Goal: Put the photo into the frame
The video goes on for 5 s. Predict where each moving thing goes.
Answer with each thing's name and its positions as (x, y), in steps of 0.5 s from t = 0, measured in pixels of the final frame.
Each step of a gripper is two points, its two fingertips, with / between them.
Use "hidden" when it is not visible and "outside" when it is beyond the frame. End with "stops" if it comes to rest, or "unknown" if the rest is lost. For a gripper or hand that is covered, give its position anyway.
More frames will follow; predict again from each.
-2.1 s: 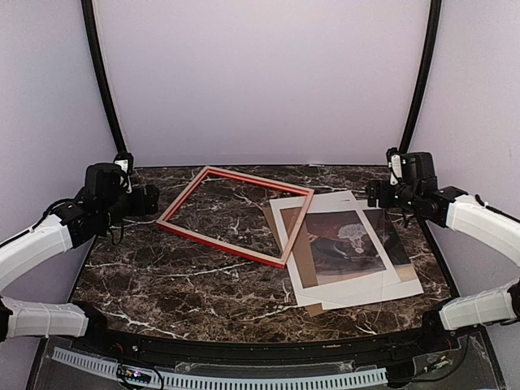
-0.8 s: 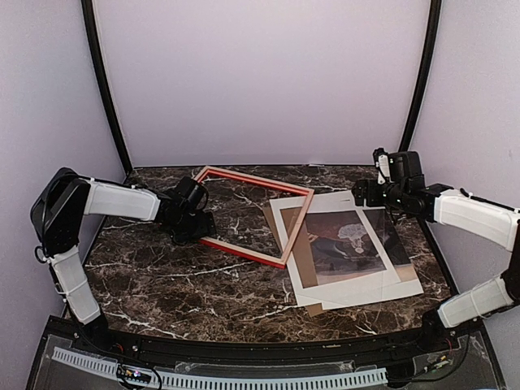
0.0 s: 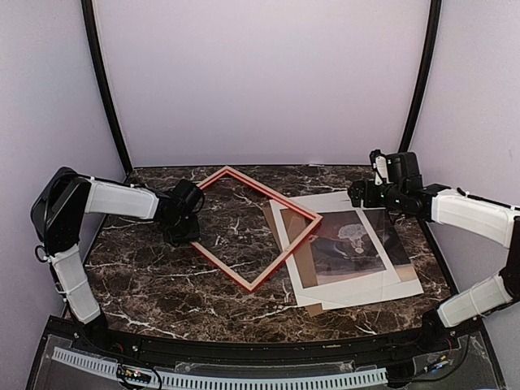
red wooden picture frame: (240, 221) (216, 230) (202, 236) (199, 237) stops
robot's left gripper: (180, 238)/(193, 236) (151, 233)/(161, 235) (143, 220)/(154, 227) (147, 195)/(171, 207) (249, 196)/(273, 200) (270, 227)/(291, 226) (274, 233)/(291, 229) stops
robot's right gripper: (348, 191)/(377, 191) (345, 204)/(373, 204) (361, 215)/(387, 219) (370, 225)/(393, 232) (368, 232)/(388, 240) (366, 229)/(381, 238) (369, 229)/(379, 238) (367, 224)/(372, 231) (368, 222)/(377, 231) (367, 215)/(381, 225) (362, 210)/(375, 219)

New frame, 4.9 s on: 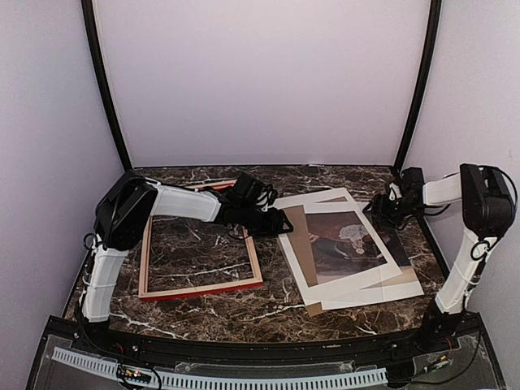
robot's right gripper: (363, 210)/(377, 219) (358, 210)/(368, 218) (358, 204)/(369, 213) (354, 204)/(367, 212) (352, 202)/(367, 208) (348, 202)/(367, 207) (346, 202)/(367, 206) (346, 193)/(368, 197) (350, 196)/(365, 201) (356, 212)/(365, 218) (368, 210)/(368, 211)

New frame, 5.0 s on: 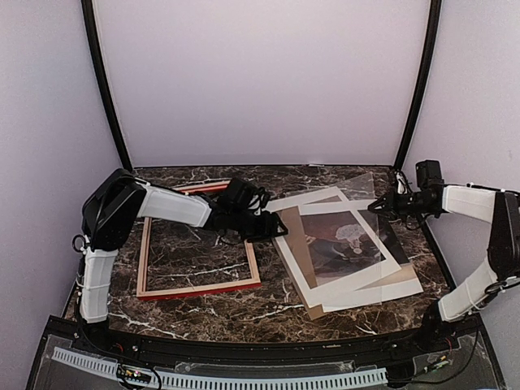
red wooden picture frame: (195, 237) (195, 237) (195, 237) (195, 237) (222, 239) (232, 241) stops
clear plastic sheet: (335, 241) (332, 223) (328, 201) (323, 185) (309, 176) (277, 183) (245, 197) (238, 232) (236, 240) stops
white mat border: (326, 240) (326, 240) (326, 240) (326, 240) (335, 238) (339, 238) stops
photo print with white edges: (356, 250) (356, 250) (356, 250) (356, 250) (362, 251) (366, 251) stops
brown backing board: (331, 249) (331, 249) (331, 249) (331, 249) (337, 248) (340, 247) stops
robot's left gripper: (270, 236)/(287, 232) (188, 188)/(211, 182) (132, 222)/(153, 219) (140, 225)/(151, 225) (167, 229)/(175, 230) (178, 229)/(193, 230) (119, 190)/(145, 184) (108, 194)/(136, 187) (131, 205)/(159, 199) (141, 211)/(169, 206) (142, 211)/(170, 206)
robot's right gripper: (369, 208)/(369, 208) (370, 180)/(370, 180) (369, 150)/(369, 150) (364, 139)/(364, 139) (352, 122)/(352, 123) (327, 132)/(327, 132) (272, 141)/(272, 141) (261, 189)/(261, 189) (270, 203)/(270, 204) stops

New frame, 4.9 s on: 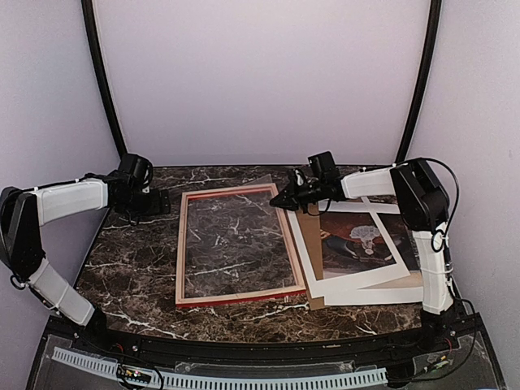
red wooden picture frame: (235, 242) (234, 242) (234, 242) (234, 242) (232, 244) (231, 247) (228, 250) stops
clear plastic sheet: (236, 240) (236, 239) (236, 237) (234, 233) (234, 237) (232, 242) (230, 247) (229, 248) (229, 246) (220, 211) (210, 206)
robot's left gripper: (142, 211)/(170, 206) (142, 212)/(170, 207) (144, 216)/(172, 212) (145, 215)/(172, 210) (145, 216)/(172, 211) (145, 218)/(173, 213) (154, 229)/(178, 223) (166, 241)/(183, 236) (168, 242)/(184, 236) (145, 217)/(169, 209) (99, 200)/(126, 187)
robot's right gripper: (271, 204)/(271, 204) (270, 201)/(271, 201) (270, 198)/(270, 198) (268, 189)/(268, 189) (268, 193)/(269, 195) (269, 201)/(273, 205) (268, 214)/(273, 219) (267, 223)/(272, 229) (270, 224)/(270, 224) (262, 172)/(262, 172) (236, 163)/(236, 163)

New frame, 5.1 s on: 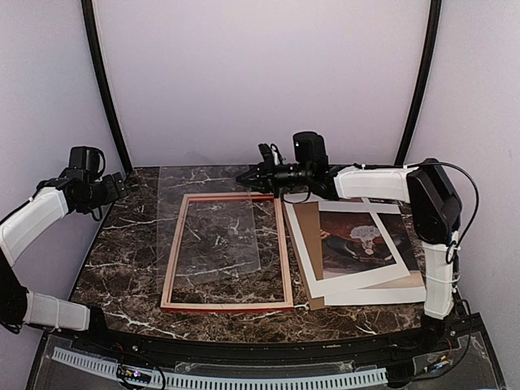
clear plastic sheet: (207, 214) (225, 246) stops
robot's left gripper: (95, 199)/(123, 187) (114, 206)/(140, 195) (131, 210)/(156, 201) (134, 211)/(159, 202) (134, 212)/(160, 204) (134, 213)/(160, 205) (137, 215)/(162, 207) (138, 215)/(164, 207) (138, 215)/(164, 207) (138, 217)/(164, 209) (140, 219)/(166, 211)
robot's right gripper: (238, 181)/(238, 181) (264, 220)/(264, 220) (265, 223)/(265, 223) stops

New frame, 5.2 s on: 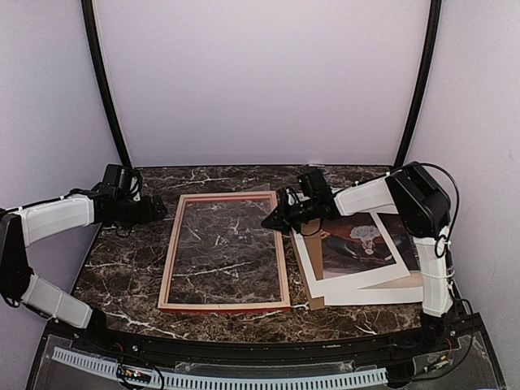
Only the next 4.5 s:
robot's left gripper: (141, 218)/(167, 211) (143, 219)/(168, 212) (147, 221)/(173, 214) (167, 221)/(193, 217) (191, 231)/(216, 229) (197, 237)/(223, 236) (197, 237)/(223, 236) (196, 239)/(222, 239) stops
robot's right gripper: (262, 225)/(263, 226) (261, 226)/(265, 229) (258, 223)/(265, 229) (259, 223)/(267, 229) (257, 222)/(265, 229) (257, 222)/(265, 229) (257, 226)/(264, 232) (259, 228)/(268, 234) (266, 220)/(277, 225) (272, 211)/(284, 214)

